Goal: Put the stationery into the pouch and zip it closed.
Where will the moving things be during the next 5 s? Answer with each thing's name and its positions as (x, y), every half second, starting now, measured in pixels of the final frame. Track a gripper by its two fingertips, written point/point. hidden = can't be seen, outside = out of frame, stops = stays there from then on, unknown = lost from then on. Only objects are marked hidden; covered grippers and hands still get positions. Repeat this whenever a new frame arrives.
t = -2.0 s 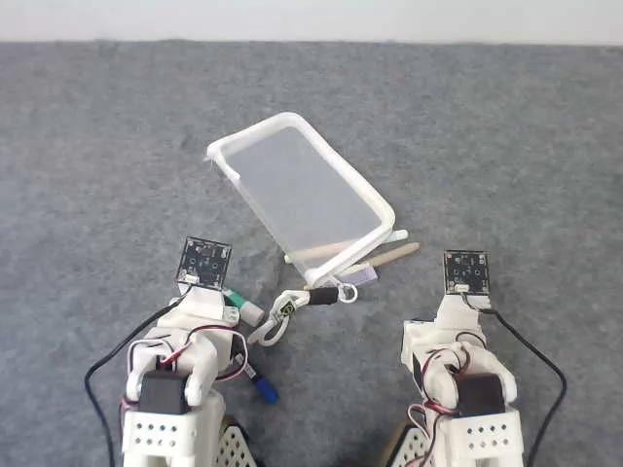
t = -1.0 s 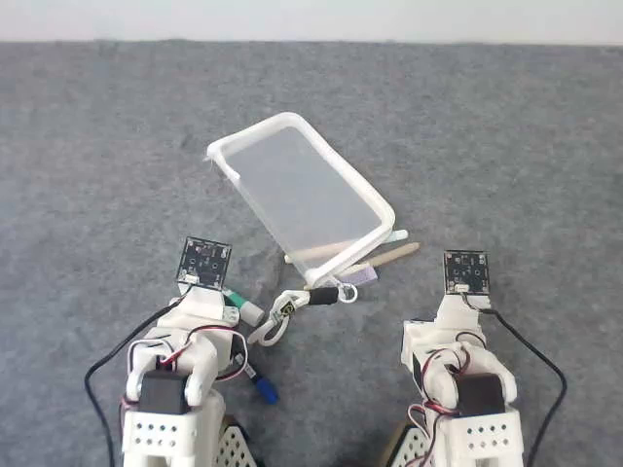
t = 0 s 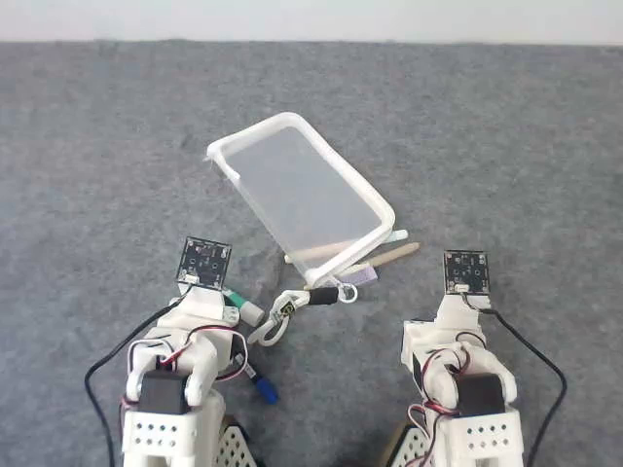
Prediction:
left gripper: (210, 286)/(216, 287) (208, 284)/(214, 285) (206, 283)/(212, 284) (203, 281)/(210, 282) (201, 274)/(208, 275) stops
right gripper: (425, 324)/(433, 324) (423, 324)/(431, 324) (421, 325)/(429, 325) (419, 325)/(426, 325) (410, 283)/(417, 280) (378, 262)/(384, 258) (347, 259)/(353, 256) (318, 269)/(330, 264) (301, 290)/(328, 279) (298, 307)/(332, 290) (312, 314)/(341, 296)

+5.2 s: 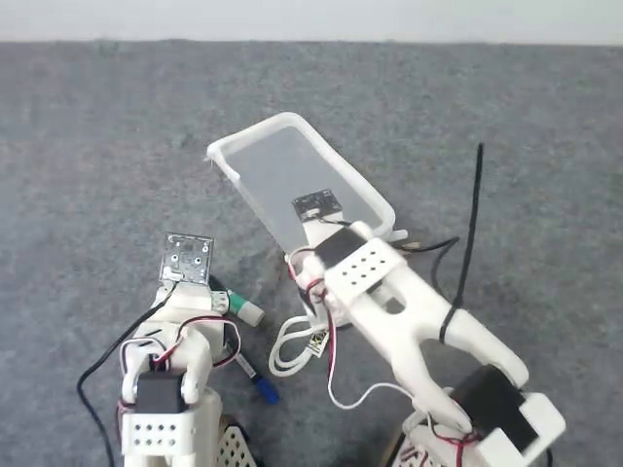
white mesh zipper pouch: (301, 197) (301, 197) (301, 197) (301, 197) (301, 197) (301, 197) (301, 197) (301, 197) (301, 197) (300, 194) (297, 185)
right gripper: (318, 317)/(345, 299) (312, 296)/(342, 279) (323, 316)/(348, 299) (335, 329)/(359, 312) (340, 327)/(366, 308) (333, 323)/(363, 302) (336, 325)/(362, 306) (340, 324)/(357, 312) (341, 317)/(352, 310) (334, 301)/(345, 293) (314, 266)/(325, 258)

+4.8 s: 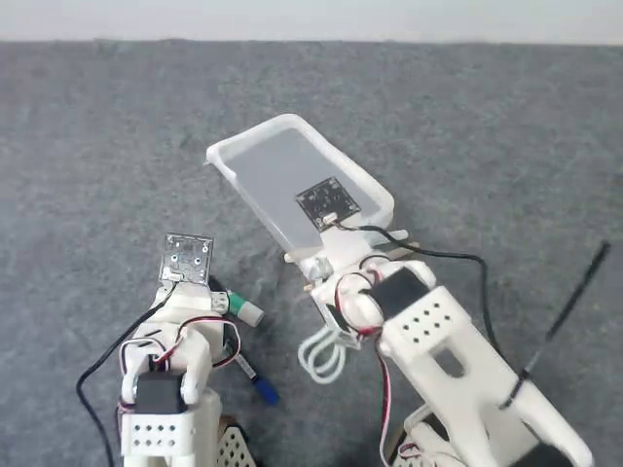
white mesh zipper pouch: (300, 191) (293, 175) (293, 173) (294, 172) (291, 174) (287, 178) (281, 180) (275, 181) (265, 184) (252, 188) (246, 190)
left gripper: (201, 273)/(207, 274) (187, 269)/(194, 269) (152, 246)/(160, 245) (173, 227)/(220, 228) (200, 223)/(256, 229) (226, 223)/(279, 235) (225, 222)/(268, 232) (217, 221)/(248, 226) (202, 221)/(222, 224) (182, 222)/(193, 224) (175, 223)/(181, 225)
right gripper: (323, 281)/(334, 273) (300, 243)/(311, 235) (300, 237)/(312, 229) (306, 231)/(317, 224) (300, 237)/(311, 229) (291, 246)/(303, 238) (292, 251)/(306, 239) (295, 254)/(314, 239) (309, 248)/(329, 234) (332, 234)/(351, 226) (314, 243)/(340, 231)

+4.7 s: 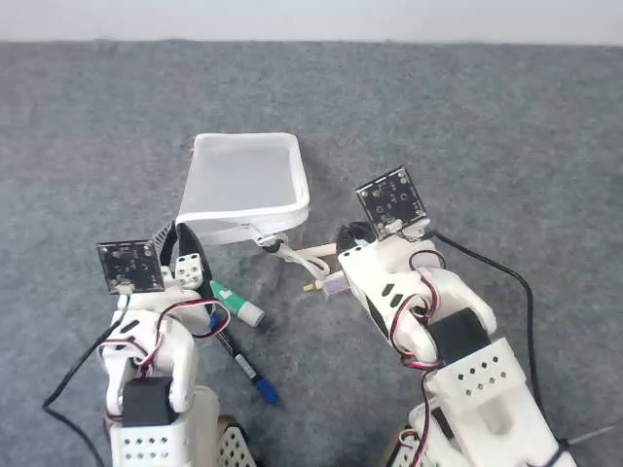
white mesh zipper pouch: (246, 190) (246, 190) (246, 190) (246, 190) (246, 190) (247, 190) (247, 189) (248, 188) (255, 191) (261, 198) (266, 205)
left gripper: (174, 222)/(181, 224) (175, 223)/(181, 225) (175, 225)/(181, 227) (175, 225)/(181, 227) (175, 225)/(181, 227) (176, 225)/(182, 227) (178, 225)/(184, 227) (178, 225)/(184, 227) (178, 233)/(205, 234) (178, 238)/(218, 241) (178, 238)/(216, 243)
right gripper: (341, 229)/(360, 223) (296, 253)/(326, 236) (260, 271)/(297, 246) (257, 263)/(288, 242) (257, 256)/(280, 242) (272, 252)/(285, 243) (298, 242)/(310, 234) (315, 232)/(327, 224) (319, 234)/(330, 225) (320, 236)/(334, 226) (324, 236)/(342, 224)

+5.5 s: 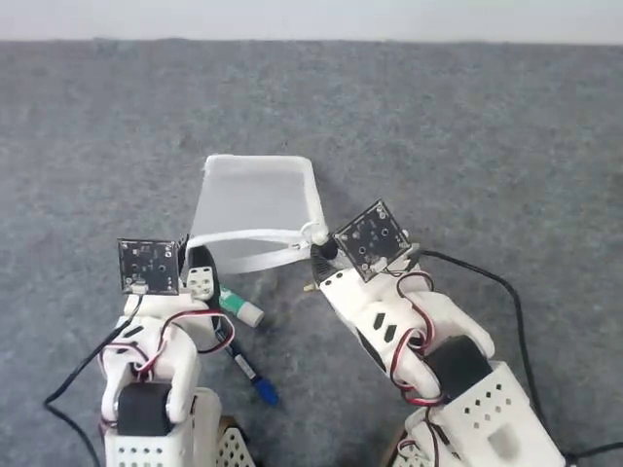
white mesh zipper pouch: (258, 213) (255, 217) (253, 219) (253, 219) (252, 214) (243, 210) (232, 205) (232, 205) (227, 204) (223, 201) (215, 196)
pastel blue and peach pen: (347, 247) (347, 247) (347, 247) (347, 247) (347, 247) (347, 247) (347, 247) (355, 248) (368, 251) (374, 261) (378, 264)
left gripper: (189, 234)/(196, 238) (188, 234)/(195, 238) (186, 232)/(193, 237) (185, 232)/(192, 236) (183, 224)/(190, 229) (176, 224)/(183, 229) (167, 228)/(175, 230) (167, 228)/(175, 230) (164, 228)/(171, 230) (160, 225)/(168, 226) (155, 220)/(163, 219)
right gripper: (313, 246)/(334, 234) (330, 237)/(346, 228) (356, 224)/(366, 220) (373, 227)/(394, 228) (372, 225)/(401, 232) (369, 229)/(398, 239) (366, 233)/(394, 247) (374, 228)/(388, 240) (377, 225)/(392, 231) (377, 224)/(393, 228) (380, 222)/(395, 225)

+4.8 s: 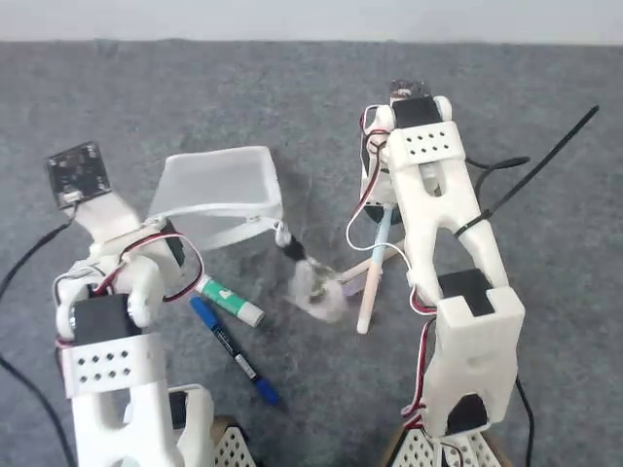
white mesh zipper pouch: (216, 197) (213, 195) (210, 195) (219, 189) (238, 198) stops
pastel blue and peach pen: (378, 264) (378, 264) (383, 270) (377, 273) (375, 278) (339, 250) (303, 222) (269, 197) stops
left gripper: (156, 221)/(164, 220) (154, 219)/(162, 218) (151, 213)/(159, 212) (161, 194)/(168, 192) (180, 197)/(188, 196) stops
right gripper: (380, 222)/(395, 225) (380, 222)/(395, 225) (384, 229)/(399, 232) (377, 232)/(393, 234) (374, 233)/(390, 235) (344, 212)/(363, 213) (313, 192)/(335, 191) (285, 174)/(310, 170) (283, 178)/(307, 174) (282, 182)/(304, 177) (280, 186)/(302, 180)

